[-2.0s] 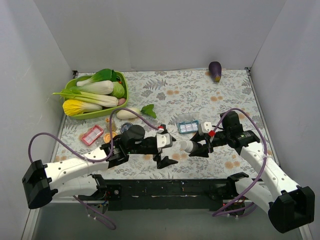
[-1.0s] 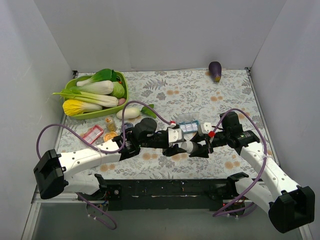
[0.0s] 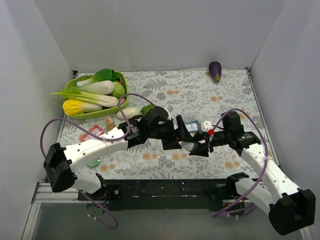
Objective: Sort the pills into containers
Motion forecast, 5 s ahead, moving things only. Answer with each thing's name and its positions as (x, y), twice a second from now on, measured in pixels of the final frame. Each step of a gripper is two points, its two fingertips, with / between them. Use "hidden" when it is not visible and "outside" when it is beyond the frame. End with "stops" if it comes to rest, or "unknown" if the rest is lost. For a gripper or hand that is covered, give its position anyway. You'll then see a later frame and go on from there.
white pill bottle: (192, 146) (192, 146) (191, 147) (191, 147) (192, 147) (193, 146) (193, 145) (193, 144) (194, 135) (215, 89) (237, 70)
white bottle cap: (184, 145) (185, 144) (184, 145) (183, 145) (185, 144) (185, 143) (184, 143) (178, 143) hidden (141, 152) (141, 152)
robot's left gripper: (182, 147)/(194, 141) (171, 147)/(180, 158) (181, 135)/(183, 156) (187, 139)/(187, 151) (187, 142)/(189, 148) (185, 143)/(190, 141) (183, 144)/(188, 140) (179, 144)/(183, 140) (145, 151)/(151, 148) (134, 151)/(150, 148) (135, 142)/(151, 140)
robot's right gripper: (188, 153)/(187, 142) (188, 153)/(187, 142) (188, 154)/(187, 143) (188, 154)/(187, 143) (189, 154)/(187, 143) (189, 152)/(188, 141) (188, 151)/(187, 140) (188, 150)/(188, 139) (189, 145)/(190, 135) (205, 94)/(213, 87) (223, 72)/(234, 65)

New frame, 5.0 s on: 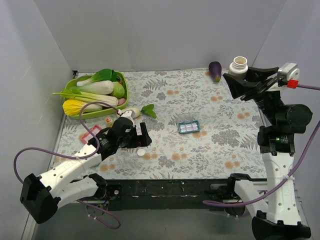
white pill bottle: (238, 70) (205, 101) (195, 126) (198, 127) (198, 127) (198, 126) (198, 126) (198, 125) (197, 124) stops
robot's left gripper: (135, 142)/(151, 140) (135, 132)/(151, 134) (134, 129)/(149, 135) (136, 127)/(151, 136) stops
robot's right gripper: (223, 73)/(234, 65) (195, 104)/(202, 94) (190, 134)/(192, 124) (194, 135)/(196, 127) (198, 135)/(201, 127) stops

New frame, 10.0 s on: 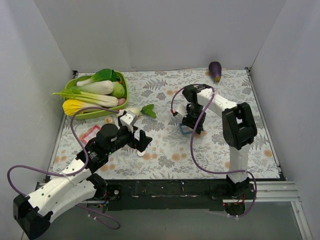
robot's right gripper: (199, 134)/(201, 126) (198, 133)/(201, 126) (196, 130)/(199, 123) (194, 128)/(197, 121) (194, 128)/(196, 121) (195, 131)/(198, 124) (195, 132)/(197, 125) stops

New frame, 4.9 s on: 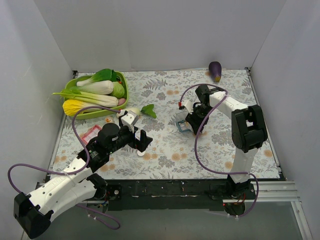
white pill bottle: (194, 122) (193, 121) (192, 120) (191, 118) (191, 120) (192, 122) (196, 126) (198, 130) (197, 132) (197, 133) (196, 137)
white bottle cap: (141, 152) (141, 152) (141, 152) (141, 152) (141, 152) (141, 152) (141, 152) (141, 152) (141, 152) (141, 152) (163, 141)
robot's left gripper: (138, 128)/(152, 138) (138, 128)/(152, 138) (138, 128)/(152, 138) (138, 128)/(152, 138) (138, 128)/(152, 138) (140, 127)/(153, 134) (146, 134)/(157, 137) (139, 145)/(153, 143) (135, 151)/(147, 150) (138, 152)/(145, 151) (165, 136)/(169, 136)
robot's right gripper: (195, 134)/(198, 127) (194, 132)/(197, 126) (193, 130)/(195, 124) (191, 128)/(194, 122) (190, 130)/(193, 124) (190, 131)/(192, 122) (191, 131)/(195, 120) (191, 134)/(196, 125) (190, 135)/(195, 126) (190, 136)/(195, 126) (189, 144)/(192, 134)

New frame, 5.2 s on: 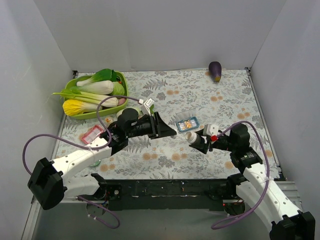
white pill bottle: (195, 140) (194, 139) (193, 139) (192, 140) (192, 143) (192, 147) (193, 141) (194, 139) (195, 139) (194, 140) (192, 142)
white bottle cap: (174, 135) (178, 135) (181, 136) (185, 137) (185, 141) (183, 148) (186, 139) (188, 136) (189, 136) (187, 137) (186, 138)
robot's left gripper: (173, 133)/(176, 132) (181, 136)/(183, 134) (182, 137)/(186, 135) (183, 137)/(187, 135) (185, 141)/(189, 140) (178, 146)/(183, 156) (171, 131)/(181, 132) (180, 137)/(190, 134) (186, 136)/(192, 135) (179, 149)/(183, 159) (167, 133)/(179, 140)
robot's right gripper: (189, 144)/(191, 133) (186, 144)/(188, 134) (186, 145)/(188, 135) (187, 145)/(190, 134) (187, 150)/(190, 140) (183, 155)/(182, 147) (186, 147)/(187, 137) (188, 143)/(191, 132) (189, 143)/(192, 133) (184, 157)/(184, 148) (185, 151)/(186, 141)

